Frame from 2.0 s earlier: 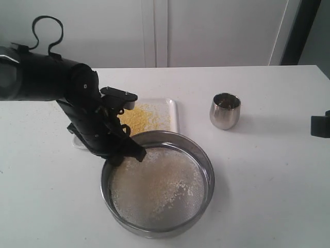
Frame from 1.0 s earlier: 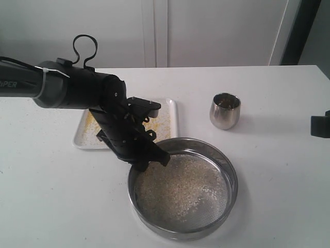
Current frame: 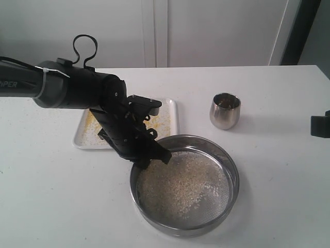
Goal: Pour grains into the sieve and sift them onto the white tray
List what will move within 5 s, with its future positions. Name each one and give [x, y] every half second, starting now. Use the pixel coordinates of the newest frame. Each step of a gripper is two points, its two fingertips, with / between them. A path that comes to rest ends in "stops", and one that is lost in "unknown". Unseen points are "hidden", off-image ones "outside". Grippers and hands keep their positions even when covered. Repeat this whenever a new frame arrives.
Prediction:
robot's left gripper: [149, 163]/[153, 164] [142, 160]/[163, 165] [140, 160]/[165, 165] [138, 155]/[164, 160] [140, 144]/[153, 147] [132, 137]/[134, 138] [84, 119]/[86, 120] [81, 117]/[83, 118] [42, 103]/[45, 103] outside outside

